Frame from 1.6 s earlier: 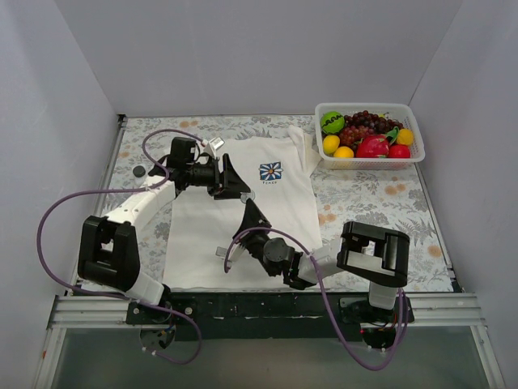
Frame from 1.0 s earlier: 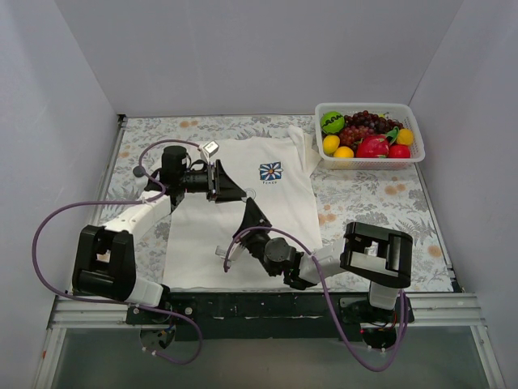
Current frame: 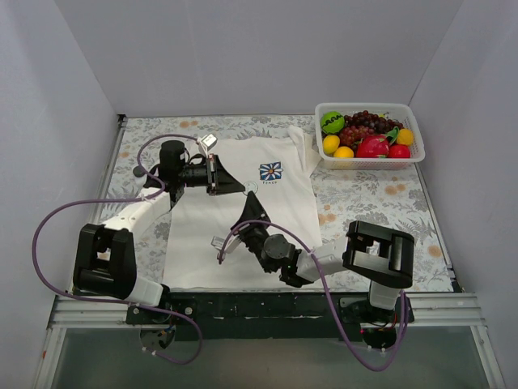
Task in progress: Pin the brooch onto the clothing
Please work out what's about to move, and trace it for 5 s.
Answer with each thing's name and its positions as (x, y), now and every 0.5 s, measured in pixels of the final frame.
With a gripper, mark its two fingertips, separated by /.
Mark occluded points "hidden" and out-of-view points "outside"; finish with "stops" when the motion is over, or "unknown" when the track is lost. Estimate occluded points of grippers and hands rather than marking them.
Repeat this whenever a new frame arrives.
round silver brooch: (252, 186) (250, 172) (248, 160) (243, 167) (243, 178) (252, 193) (255, 197) (256, 198) (260, 191) (263, 184) (272, 163)
robot's left gripper: (245, 188)/(245, 188) (245, 168)/(245, 168) (242, 160)/(243, 160) (239, 166)/(240, 166) (238, 176)/(238, 176) (250, 193)/(251, 193) (251, 195)/(251, 196) (251, 195)/(251, 196) (249, 190)/(250, 192) (234, 157)/(251, 168) (248, 151)/(259, 165)
robot's right gripper: (249, 192)/(249, 192) (255, 191)/(254, 188) (249, 191)/(257, 178) (258, 188)/(273, 160) (257, 189)/(261, 164) (251, 193)/(250, 178) (249, 194)/(248, 186) (250, 192)/(250, 192) (250, 190)/(250, 190) (259, 183)/(259, 183) (278, 157)/(278, 157)

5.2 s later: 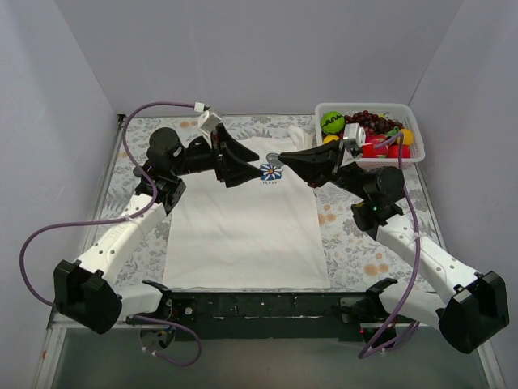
round silver brooch: (275, 159) (272, 162) (273, 158) (271, 157) (262, 168) (259, 174) (258, 176) (260, 178) (265, 180) (277, 166) (278, 165)
robot's left gripper: (259, 157)/(263, 170) (264, 155)/(265, 164) (267, 160)/(267, 161) (265, 158)/(266, 158) (255, 167)/(256, 168) (253, 175)/(253, 176) (252, 178)/(252, 179) (253, 179)/(254, 180) (247, 153)/(259, 168) (261, 151)/(265, 170) (268, 156)/(269, 165)
robot's right gripper: (280, 154)/(280, 154) (276, 156)/(276, 156) (275, 154)/(275, 154) (266, 165)/(268, 152) (265, 173)/(264, 152) (259, 177)/(257, 164) (260, 176)/(258, 166) (258, 173)/(258, 173) (264, 175)/(264, 175) (282, 161)/(282, 161) (282, 159)/(282, 159)

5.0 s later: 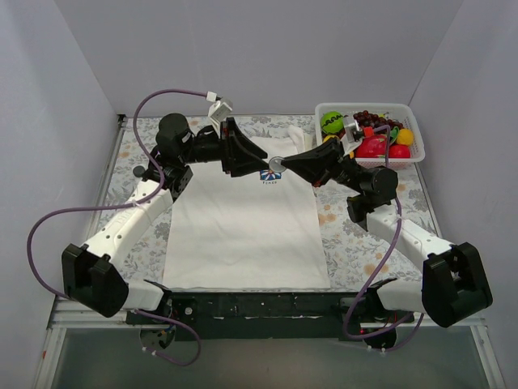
round silver brooch: (278, 165) (278, 163) (279, 163) (277, 165) (278, 165) (284, 162) (289, 160) (289, 159) (290, 158) (282, 160) (269, 162)
robot's left gripper: (268, 156)/(270, 164) (276, 160)/(277, 165) (278, 163)/(278, 164) (274, 166)/(274, 167) (274, 165)/(274, 167) (268, 146)/(274, 162) (279, 152)/(281, 160) (283, 156)/(283, 160) (286, 160)/(286, 161) (276, 161)/(276, 162) (254, 163)/(254, 164)
robot's right gripper: (282, 159)/(282, 159) (283, 157)/(283, 157) (284, 157)/(284, 157) (280, 162)/(280, 162) (279, 165)/(279, 165) (288, 165)/(288, 165) (294, 159)/(294, 159) (294, 159)/(294, 159) (292, 158)/(293, 158) (285, 166)/(286, 152) (270, 165)/(269, 160)

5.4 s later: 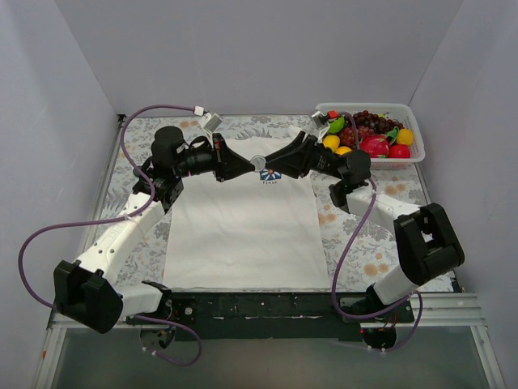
round silver brooch: (258, 163) (259, 163) (259, 164) (256, 159) (249, 151) (248, 151) (253, 151) (257, 151) (256, 150) (241, 144) hidden
robot's left gripper: (254, 166)/(255, 166) (255, 165)/(255, 166) (256, 166)/(256, 166) (253, 162)/(254, 163) (247, 155)/(248, 156) (247, 155)/(248, 156) (250, 158)/(251, 158) (255, 156)/(255, 156) (254, 155)/(254, 155) (239, 147)/(239, 147) (220, 154)/(221, 155)
robot's right gripper: (266, 162)/(264, 158) (262, 162)/(262, 161) (260, 163)/(260, 162) (256, 157)/(256, 157) (248, 150)/(248, 150) (246, 151)/(246, 151) (247, 156)/(252, 143) (272, 174)/(283, 144) (282, 161)/(294, 131) (273, 166)/(280, 142) (269, 165)/(279, 148)

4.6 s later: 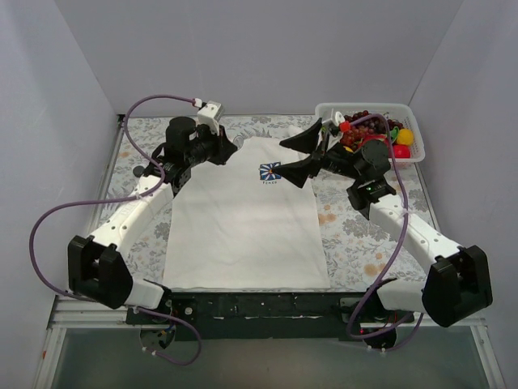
robot's left gripper: (236, 147)/(237, 147) (217, 157)/(218, 157) (207, 167)/(208, 167) (202, 175)/(203, 176) (202, 167)/(203, 168) (203, 169)/(203, 169) (204, 173)/(205, 174) (214, 174)/(215, 175) (228, 170)/(229, 170) (233, 169)/(234, 169) (237, 159)/(238, 159)
robot's right gripper: (272, 166)/(279, 143) (270, 165)/(280, 150) (269, 172)/(282, 162) (268, 176)/(280, 166) (269, 178)/(281, 168) (269, 178)/(281, 168) (269, 178)/(281, 168) (269, 178)/(281, 168) (271, 176)/(283, 164) (275, 169)/(288, 155) (269, 175)/(282, 166)

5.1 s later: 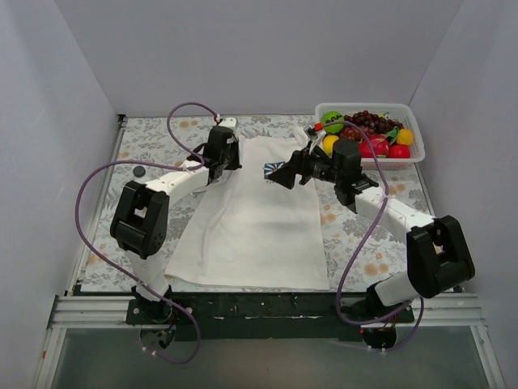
round silver brooch: hidden hidden (228, 155) (234, 161) (245, 170) stops
white T-shirt with flower print: (253, 213) (253, 214) (253, 215) (255, 217) (257, 222) stops
robot's left gripper: (236, 159)/(237, 159) (233, 160)/(234, 160) (227, 158)/(227, 158) (232, 165)/(233, 165) (243, 176)/(244, 176) stops
robot's right gripper: (269, 175)/(281, 167) (265, 179)/(275, 172) (260, 181)/(269, 172) (258, 178)/(264, 164) (254, 173)/(257, 159) (252, 177)/(252, 164) (250, 178)/(249, 170) (247, 178)/(247, 172) stops

